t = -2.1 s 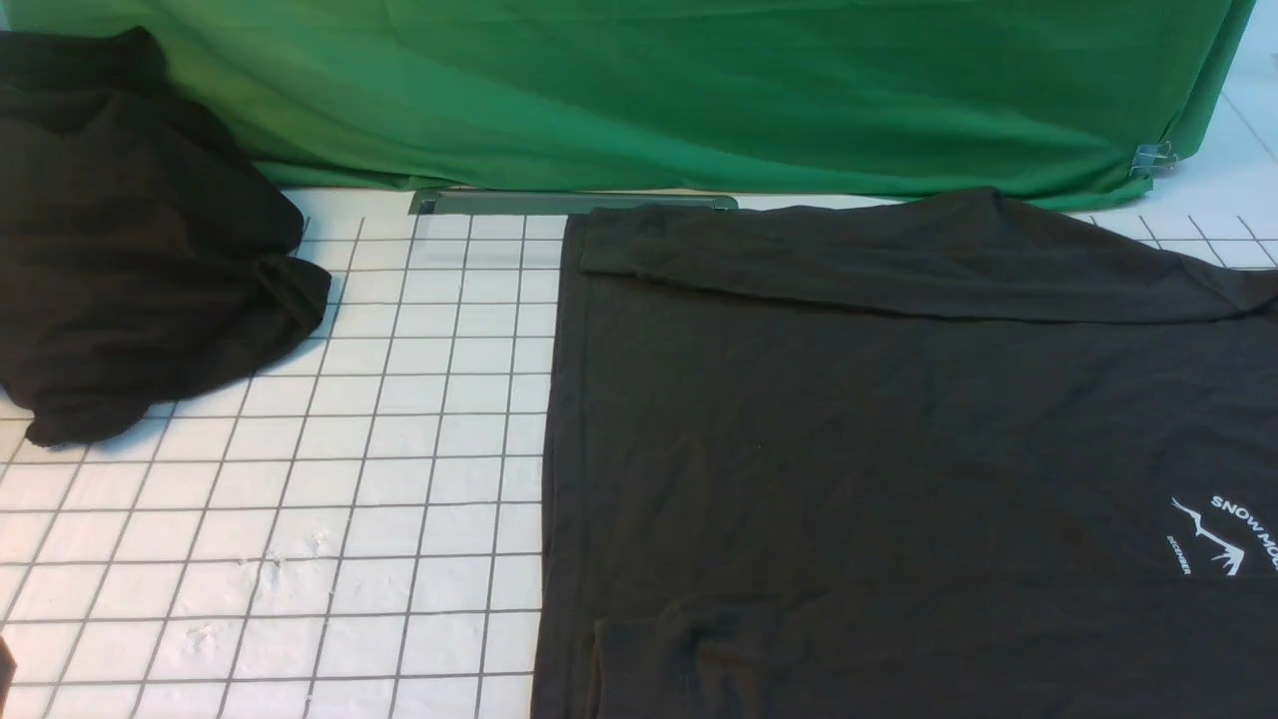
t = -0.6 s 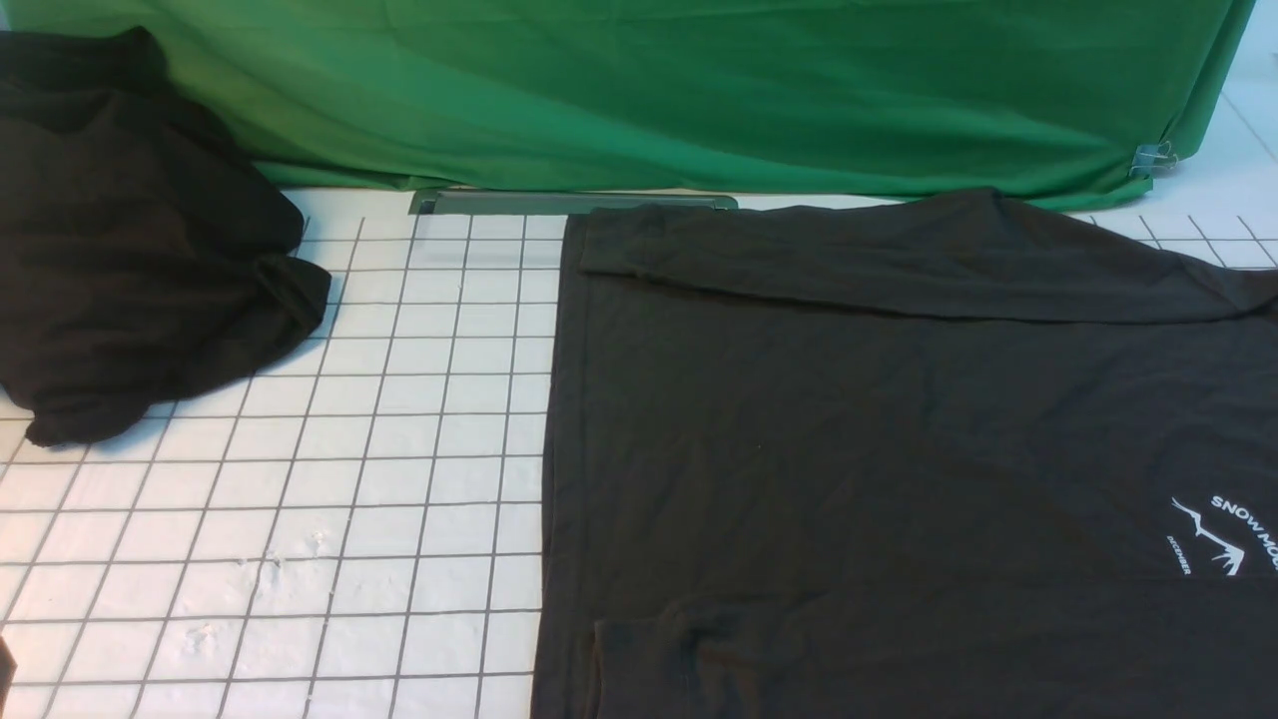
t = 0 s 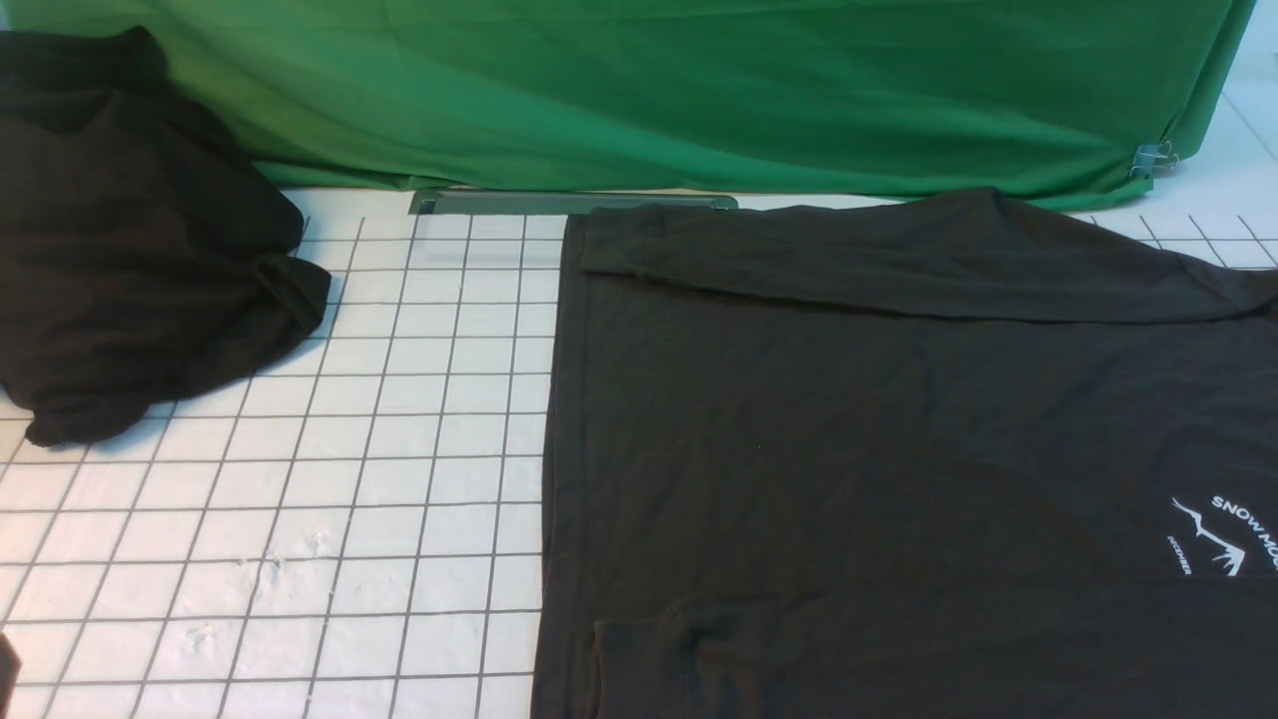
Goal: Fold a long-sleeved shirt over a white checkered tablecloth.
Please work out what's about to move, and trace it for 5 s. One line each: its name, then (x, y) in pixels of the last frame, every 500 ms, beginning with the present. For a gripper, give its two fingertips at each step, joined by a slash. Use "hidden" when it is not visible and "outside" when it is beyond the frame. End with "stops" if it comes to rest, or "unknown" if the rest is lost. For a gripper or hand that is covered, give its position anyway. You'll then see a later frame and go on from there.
robot's left gripper: outside (71, 621)/(71, 621) outside (308, 489)/(310, 488) (578, 601)/(618, 606) (580, 628)/(637, 640) (608, 642)/(662, 653) (643, 653)/(648, 654) (686, 373)/(689, 374) (630, 321)/(635, 320) (582, 203)/(630, 176)

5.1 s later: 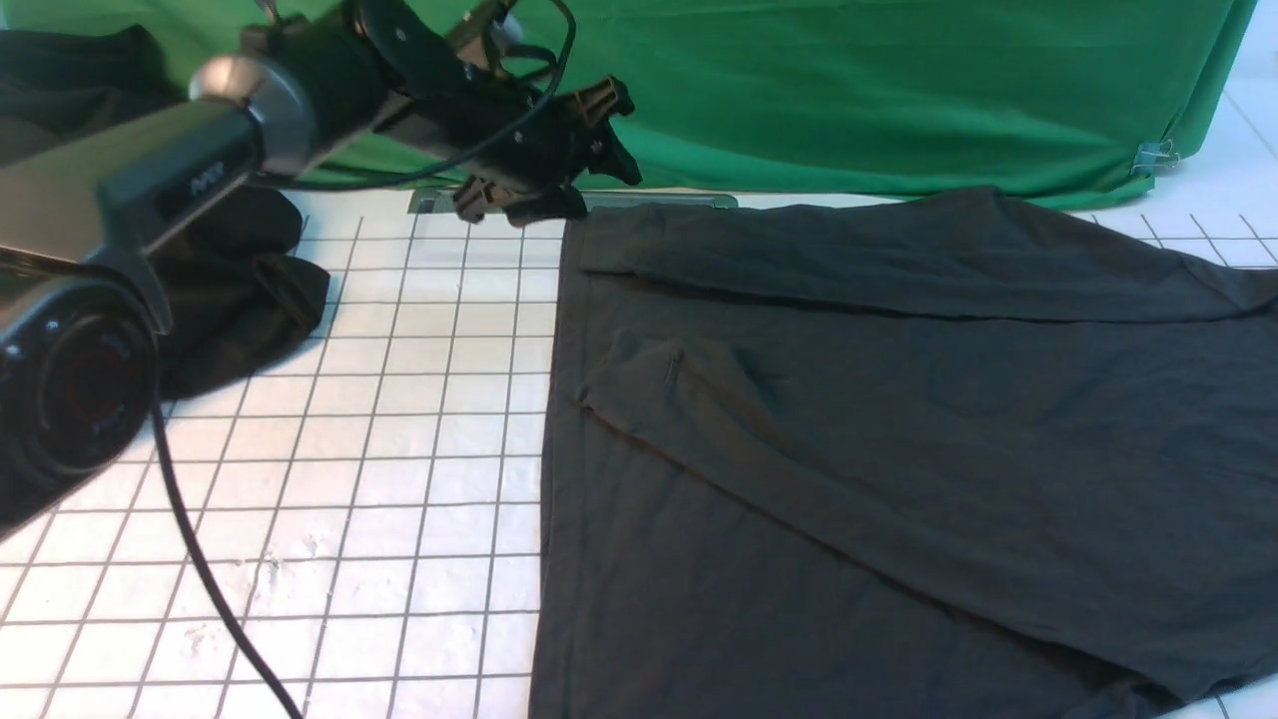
black long-sleeved shirt: (905, 465) (905, 465) (905, 465) (903, 465) (901, 469) (899, 473) (899, 473) (899, 473) (892, 475) (859, 486) (825, 497)
robot's left gripper: (592, 208)/(636, 177) (621, 271)/(646, 238) (625, 264)/(635, 250) (646, 130)/(647, 129) (632, 418)/(634, 417) (551, 494)/(616, 482) (501, 696)/(578, 703) outside (529, 684)/(533, 683) outside outside
robot's right gripper: outside outside outside outside outside outside outside outside outside outside/(1155, 715) outside

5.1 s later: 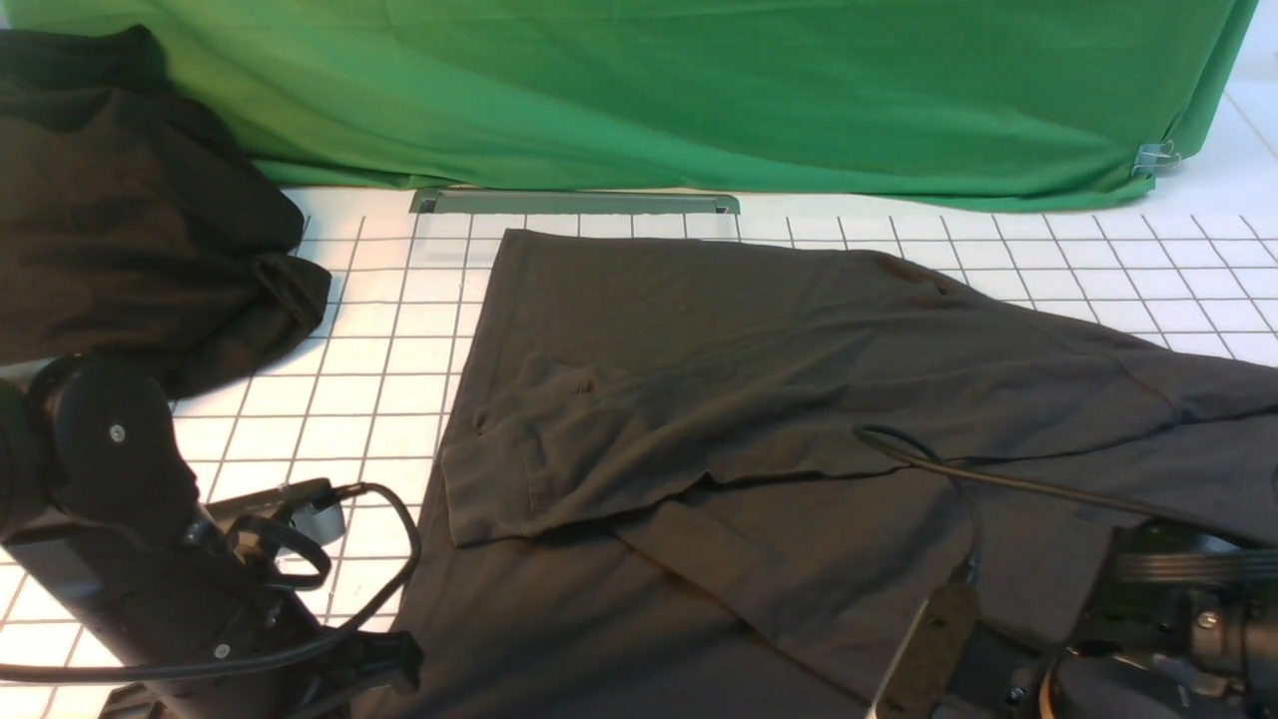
black long-sleeved shirt: (819, 499) (819, 499) (813, 511) (809, 519) (820, 494) (817, 461) (799, 426) stops
robot's left gripper: outside outside outside outside (412, 459)/(417, 457) (497, 284)/(501, 282) (462, 274)/(466, 272) (458, 285)/(481, 272) (436, 183)/(494, 153) stops
robot's right gripper: outside outside outside outside (1102, 505)/(1108, 501) (984, 346)/(989, 343) (939, 320)/(944, 317) (925, 306)/(958, 289) (1234, 173)/(1239, 171) outside outside

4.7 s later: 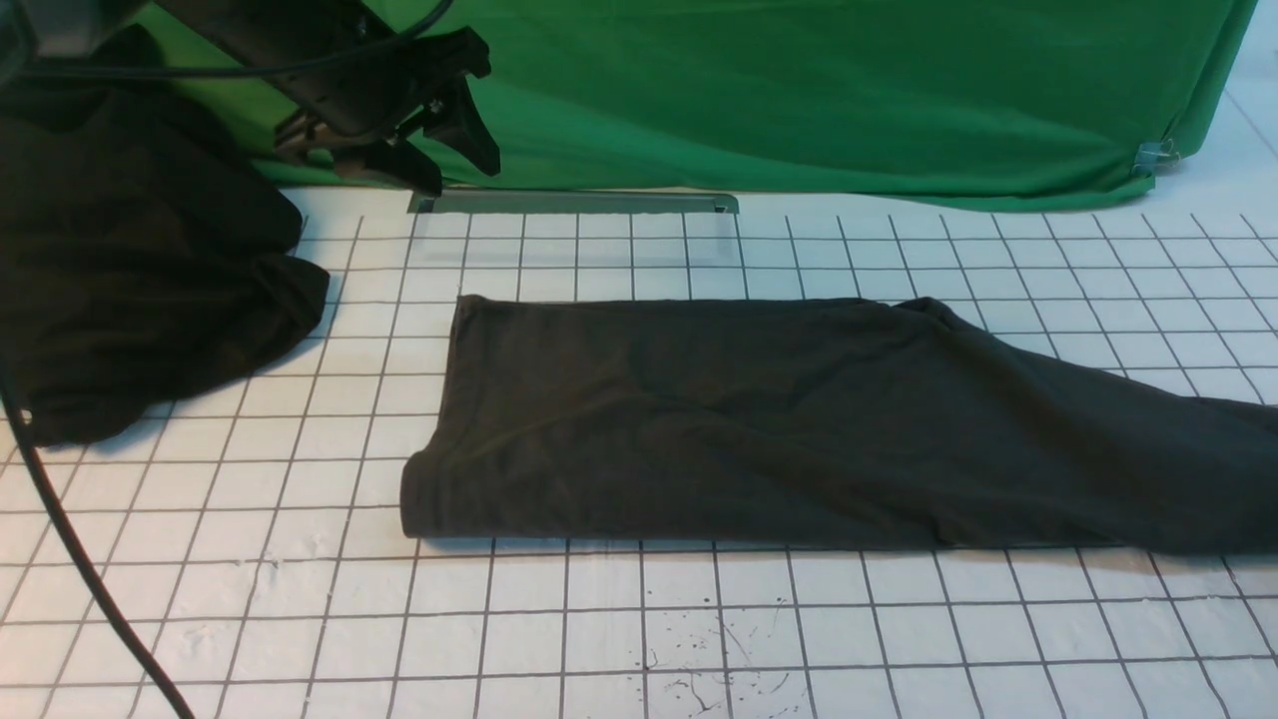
black long-sleeved shirt: (803, 431) (803, 431) (817, 427) (825, 431) (825, 431) (825, 431) (825, 431) (831, 428) (840, 423) (840, 420) (807, 426)
robot's left gripper: (442, 181)/(490, 160) (443, 178)/(489, 157) (443, 177)/(489, 157) (442, 189)/(489, 168) (439, 207)/(486, 188) (439, 204)/(486, 185) (437, 199)/(485, 180) (453, 202)/(465, 199) (518, 205)/(519, 205) (586, 475)/(586, 475) (483, 387)/(484, 387)
robot's right gripper: outside outside outside outside outside outside outside outside (1262, 199)/(1267, 200) (997, 221)/(1002, 222) (828, 207)/(833, 207)

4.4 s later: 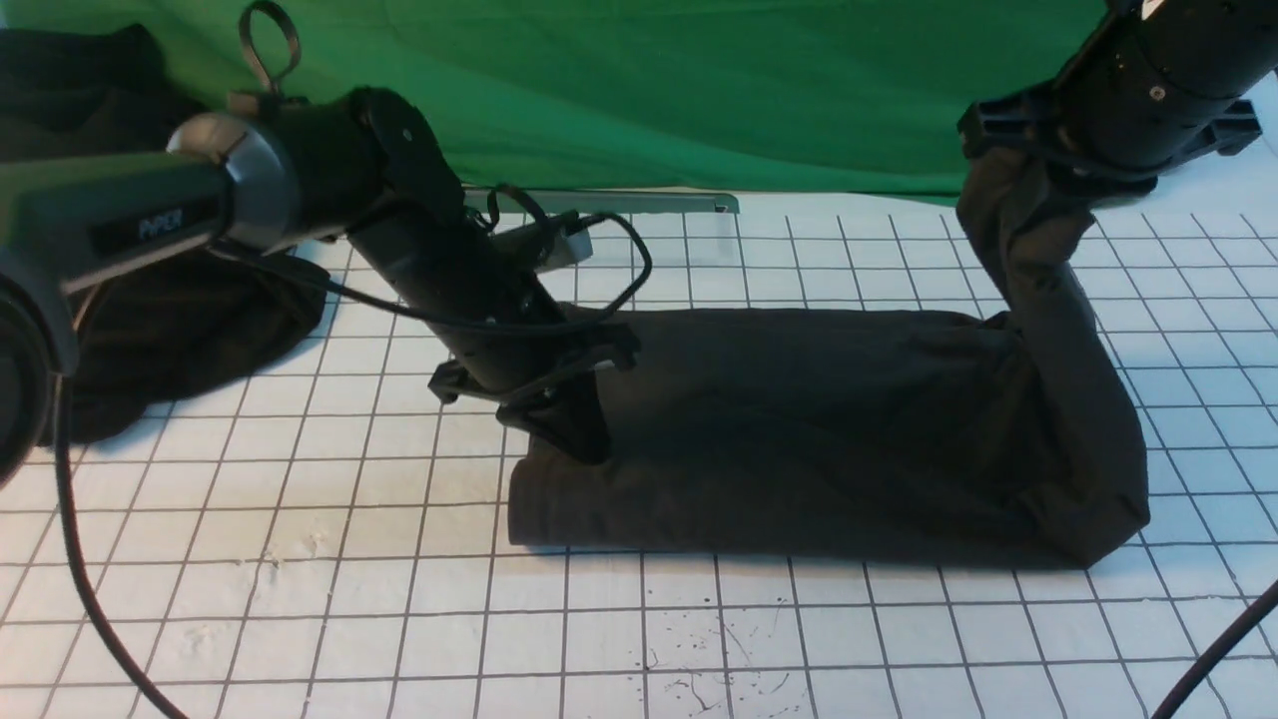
black long-sleeved shirt: (847, 419) (813, 425) (780, 430) (747, 435) (747, 435) (747, 435) (747, 435) (783, 482) (787, 543) stops
robot's left gripper: (599, 447)/(599, 447) (528, 461)/(529, 461) (323, 248)/(323, 248) (327, 274)/(333, 271) (430, 383)/(479, 368) (529, 526)/(588, 522) (553, 548)/(577, 544) (579, 554)/(587, 554) (587, 660)/(594, 660) (524, 636)/(584, 643) (513, 443)/(556, 449)
robot's right gripper: (1018, 214)/(1023, 214) (879, 218)/(884, 218) (612, 261)/(622, 262) (536, 347)/(630, 340) (948, 228)/(1027, 203) (970, 579)/(1050, 553) (934, 568)/(974, 556) (1028, 601)/(1041, 597) (1033, 700)/(1081, 686) (1098, 672)/(1161, 650) outside

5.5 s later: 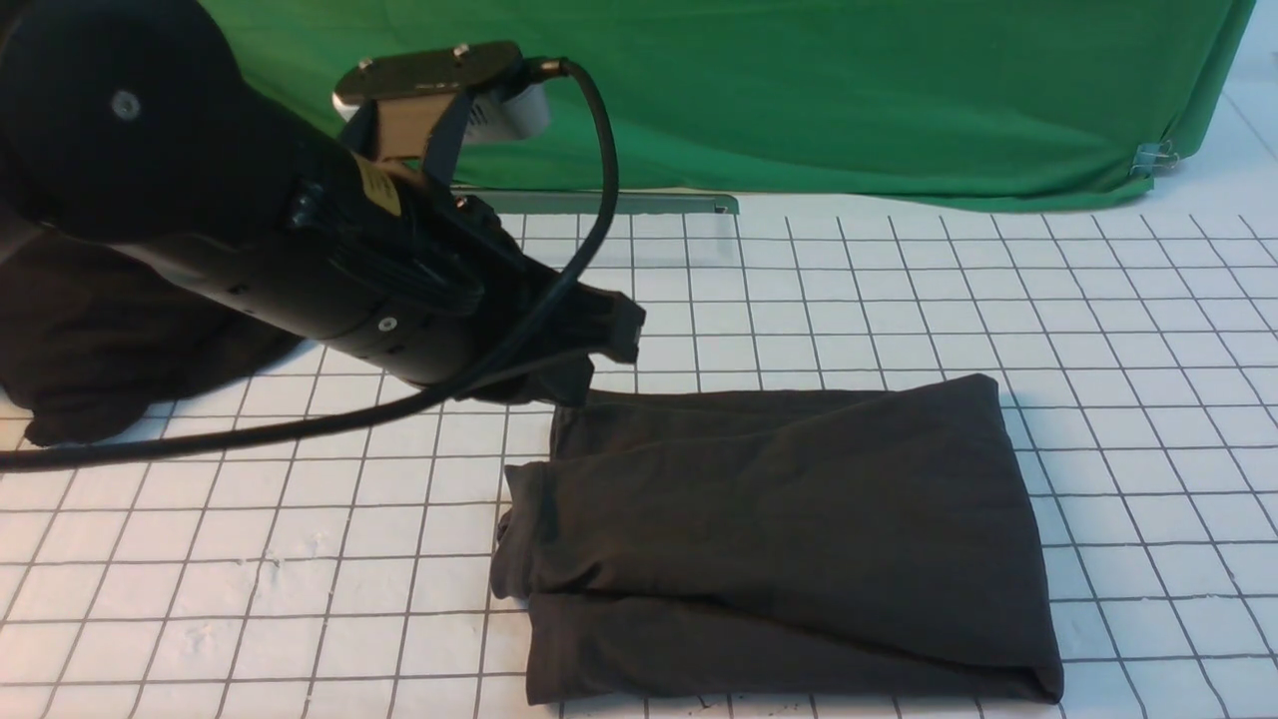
robot's left gripper: (574, 380)/(575, 380) (576, 375)/(576, 375) (576, 375)/(577, 375) (577, 373)/(577, 373) (596, 390)/(597, 390) (536, 343)/(536, 343) (142, 344)/(142, 344) (50, 466)/(50, 467) (53, 441)/(54, 441) (54, 442)/(55, 442) (74, 496)/(74, 496)

